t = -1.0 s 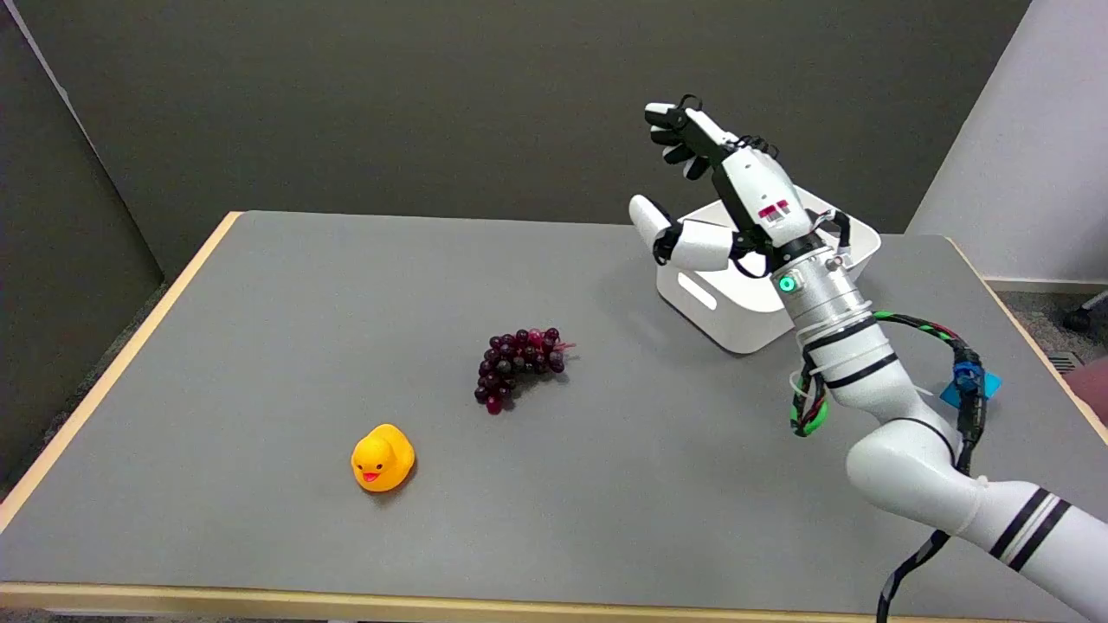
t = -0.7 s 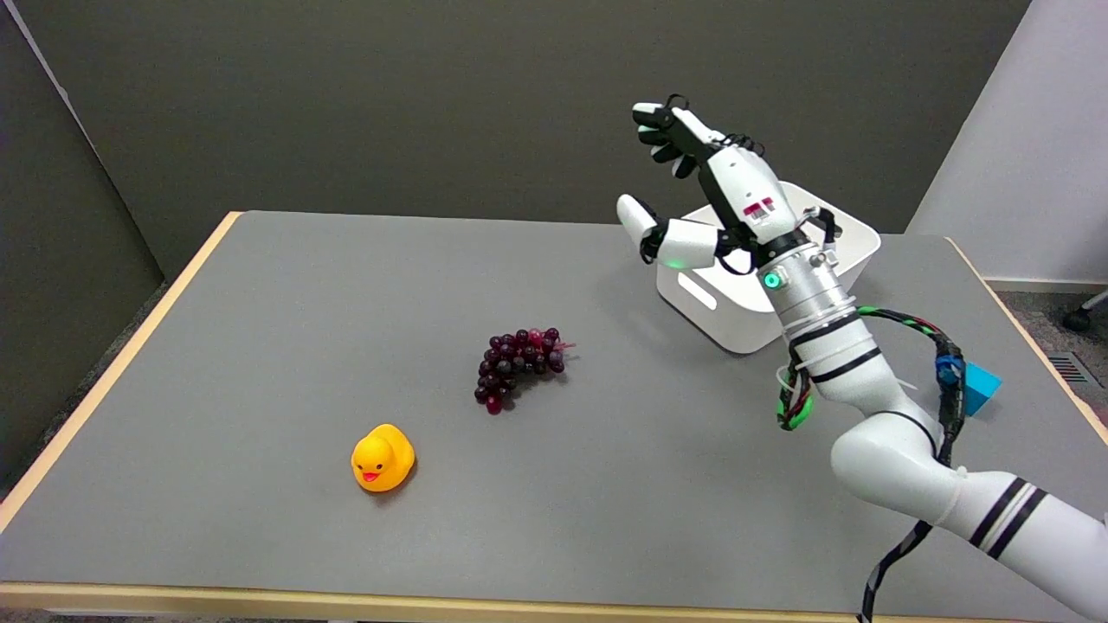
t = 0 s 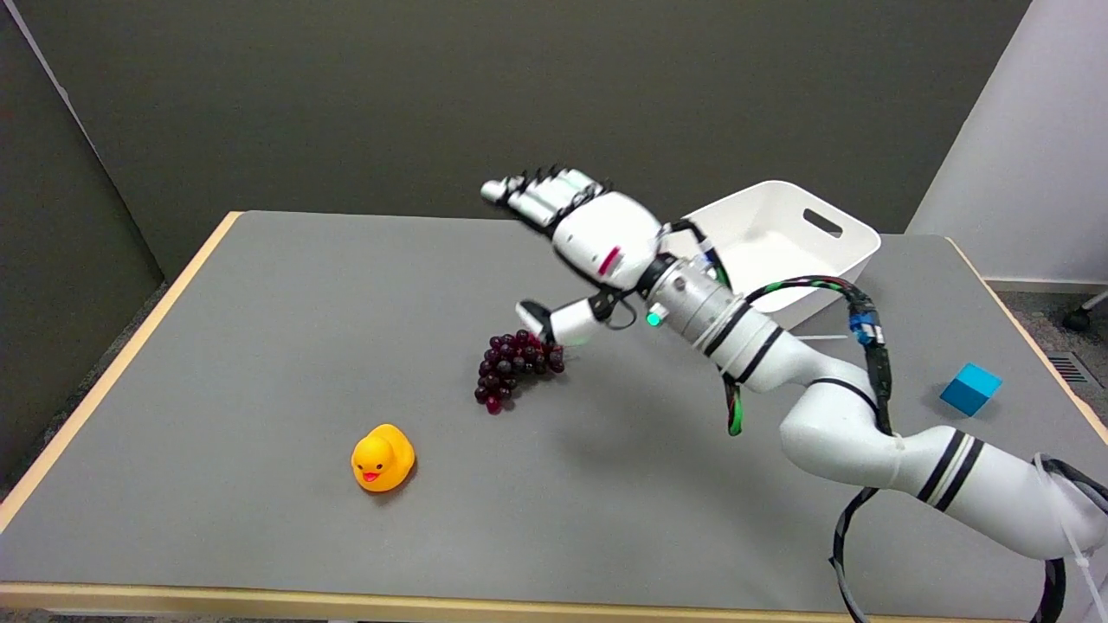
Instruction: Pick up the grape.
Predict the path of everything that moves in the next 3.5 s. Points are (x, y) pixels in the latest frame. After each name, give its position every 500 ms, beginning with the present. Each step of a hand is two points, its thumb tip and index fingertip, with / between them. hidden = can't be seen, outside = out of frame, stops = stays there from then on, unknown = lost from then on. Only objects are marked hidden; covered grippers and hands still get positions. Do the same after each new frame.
dark purple grape bunch: (519, 365) (519, 365) (519, 365) (519, 365) (518, 365) (519, 364) (527, 356) (535, 334)
white five-fingered robot hand: (521, 308)/(485, 189) (528, 369)/(480, 265) (542, 393)/(492, 298) (536, 389)/(492, 307) (530, 385)/(492, 316) (526, 380)/(495, 325) (535, 365)/(512, 326) (544, 351)/(523, 308)

